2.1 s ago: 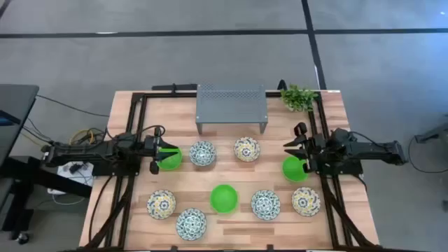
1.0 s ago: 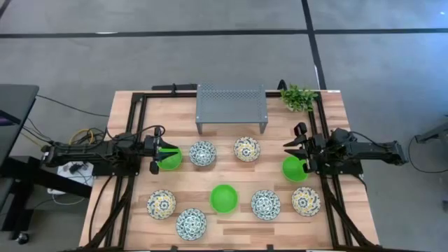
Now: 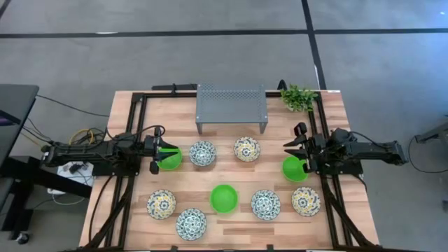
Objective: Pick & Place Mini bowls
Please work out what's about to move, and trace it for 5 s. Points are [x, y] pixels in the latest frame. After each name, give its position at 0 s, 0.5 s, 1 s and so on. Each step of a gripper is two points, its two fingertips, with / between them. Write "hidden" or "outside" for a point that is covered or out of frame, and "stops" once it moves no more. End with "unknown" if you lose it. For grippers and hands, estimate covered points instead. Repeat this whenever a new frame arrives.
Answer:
robot's left gripper: [178, 148]/[178, 153] [178, 148]/[178, 153] [178, 148]/[178, 153] [178, 148]/[178, 153] [178, 148]/[178, 153] [178, 148]/[178, 152] [175, 141]/[175, 146] [177, 125]/[178, 133] [193, 134]/[195, 142] stops
robot's right gripper: [284, 150]/[283, 146] [284, 150]/[283, 146] [284, 150]/[283, 146] [284, 150]/[283, 146] [284, 150]/[283, 146] [285, 150]/[284, 146] [285, 141]/[285, 137] [273, 137]/[273, 129] [253, 160]/[252, 152] [245, 168]/[244, 160] [245, 163]/[245, 159]

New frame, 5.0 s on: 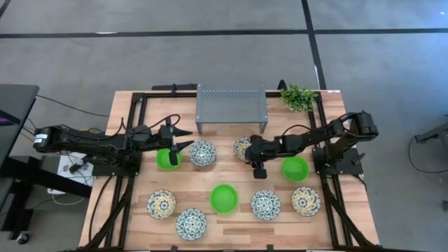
yellow and blue patterned bowl: [246, 149] [247, 149] [257, 114] [260, 99] stops
robot's left gripper: [193, 133]/[194, 141] [193, 133]/[194, 141] [193, 133]/[194, 141] [193, 133]/[194, 141] [193, 133]/[194, 141] [193, 133]/[194, 141] [193, 135]/[194, 143] [193, 141]/[194, 147] [190, 159]/[190, 166] [197, 161]/[197, 169] [198, 160]/[198, 166]
robot's right gripper: [245, 163]/[245, 159] [246, 162]/[246, 162] [251, 124]/[251, 123] [255, 111]/[255, 110] [254, 110]/[254, 110] [254, 112]/[255, 108] [254, 118]/[254, 109] [256, 153]/[255, 144] [244, 169]/[242, 161] stops

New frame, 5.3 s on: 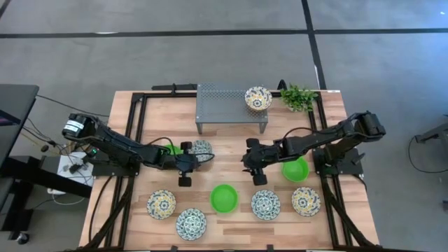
blue and white patterned bowl: [200, 152] [213, 125] [218, 102] [220, 98] [222, 98] [228, 99] stops
robot's left gripper: [200, 164]/[200, 165] [217, 138]/[217, 139] [224, 112]/[224, 113] [226, 107]/[226, 108] [227, 109]/[227, 110] [227, 108]/[228, 112] [227, 104]/[229, 111] [209, 133]/[210, 140] [175, 165]/[178, 171] [167, 164]/[169, 170] [167, 166]/[168, 168]
robot's right gripper: [243, 170]/[242, 162] [261, 171]/[260, 162] [266, 169]/[265, 160] [266, 169]/[265, 160] [266, 169]/[265, 160] [266, 169]/[265, 160] [266, 169]/[265, 160] [264, 170]/[263, 161] [258, 170]/[257, 161] stops

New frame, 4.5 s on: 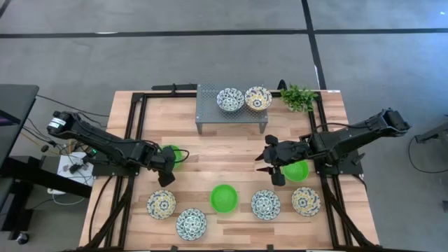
green bowl: [169, 157] [169, 155] [170, 157] [179, 135] [187, 113] [195, 99] [199, 98] stops
robot's left gripper: [167, 164]/[170, 170] [167, 165]/[168, 169] [173, 169]/[173, 169] [187, 160]/[187, 161] [192, 130]/[192, 130] [199, 109]/[199, 109] [202, 112]/[202, 112] [206, 110]/[206, 111] [203, 106]/[204, 110] [180, 115]/[180, 115] [184, 106]/[184, 106]
robot's right gripper: [257, 170]/[255, 161] [257, 170]/[255, 161] [256, 170]/[255, 161] [256, 170]/[255, 161] [256, 170]/[255, 161] [253, 162]/[253, 153] [252, 155]/[253, 146] [252, 155]/[253, 146] [253, 155]/[253, 147] [253, 155]/[253, 147] [248, 157]/[248, 149]

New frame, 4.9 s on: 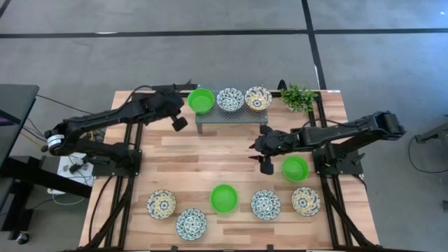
green bowl: [295, 169] [295, 169] [295, 169] [295, 169] [296, 168] [297, 168] [298, 167] [290, 165] [283, 163] [276, 160] [240, 167]
robot's left gripper: [181, 106]/[181, 106] [193, 105]/[193, 105] [192, 106]/[192, 106] [202, 140]/[203, 143] [206, 147]/[206, 152] [206, 147]/[206, 152] [206, 147]/[206, 152] [207, 147]/[207, 152] [207, 147]/[207, 152] [208, 157]/[207, 162] [217, 165]/[215, 171]
robot's right gripper: [249, 157]/[249, 149] [247, 156]/[247, 147] [249, 158]/[249, 150] [259, 165]/[261, 158] [280, 170]/[285, 164] [286, 176]/[290, 172] [290, 177]/[294, 172] [287, 175]/[291, 170] [286, 177]/[288, 173] [276, 173]/[276, 173] [246, 176]/[246, 176]

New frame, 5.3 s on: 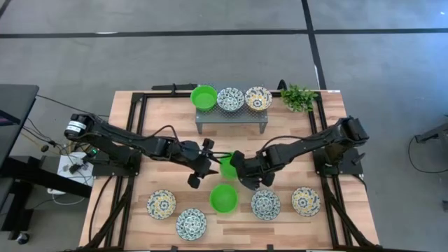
green bowl: [232, 166] [227, 165] [226, 164] [222, 156] [214, 135] [207, 117] [205, 106] [202, 95] stops
robot's left gripper: [221, 164]/[218, 172] [221, 168]/[217, 176] [219, 174]/[217, 177] [219, 172]/[219, 172] [218, 166]/[218, 166] [205, 120]/[206, 121] [202, 103]/[202, 103] [206, 104]/[206, 105] [206, 101]/[207, 105] [208, 106]/[208, 106] [211, 110]/[211, 111]
robot's right gripper: [244, 172]/[244, 172] [239, 172]/[239, 172] [237, 176]/[236, 175] [235, 170]/[230, 166] [256, 166]/[253, 159] [261, 173]/[259, 165] [260, 169]/[258, 161] stops

